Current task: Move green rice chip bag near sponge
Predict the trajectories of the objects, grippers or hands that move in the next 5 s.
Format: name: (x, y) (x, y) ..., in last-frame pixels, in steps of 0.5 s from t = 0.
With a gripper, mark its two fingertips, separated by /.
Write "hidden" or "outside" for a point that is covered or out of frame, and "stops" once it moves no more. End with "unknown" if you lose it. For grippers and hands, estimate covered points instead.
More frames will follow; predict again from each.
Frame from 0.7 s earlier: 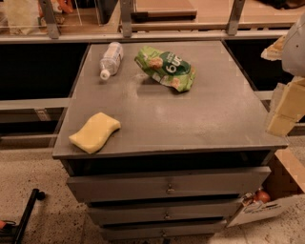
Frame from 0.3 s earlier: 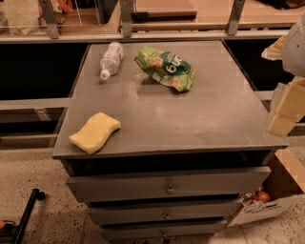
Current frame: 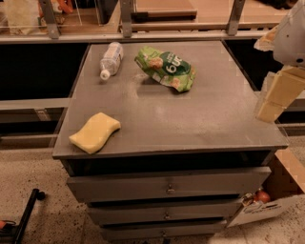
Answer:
robot gripper: (258, 119)/(254, 46) (235, 94)/(238, 29) (218, 82)/(223, 23) (204, 78)/(211, 25) (187, 79)/(199, 29) (174, 81)/(191, 35) (166, 82)/(184, 44) (163, 82)/(178, 53) (165, 78)/(174, 59) (169, 76)/(176, 59) (171, 74)/(178, 56)

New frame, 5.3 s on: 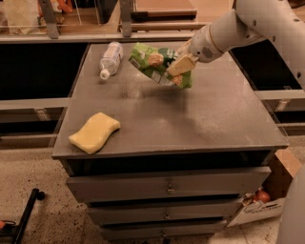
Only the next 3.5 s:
green rice chip bag: (162, 66) (152, 71) (143, 78) (136, 84) (133, 87) (130, 89) (130, 90) (137, 99)
robot gripper: (167, 72)/(174, 54) (158, 78)/(165, 60) (149, 86)/(157, 67) (143, 92)/(151, 73) (140, 95)/(149, 75) (138, 97)/(147, 77) (137, 98)/(146, 79) (134, 109)/(152, 69)

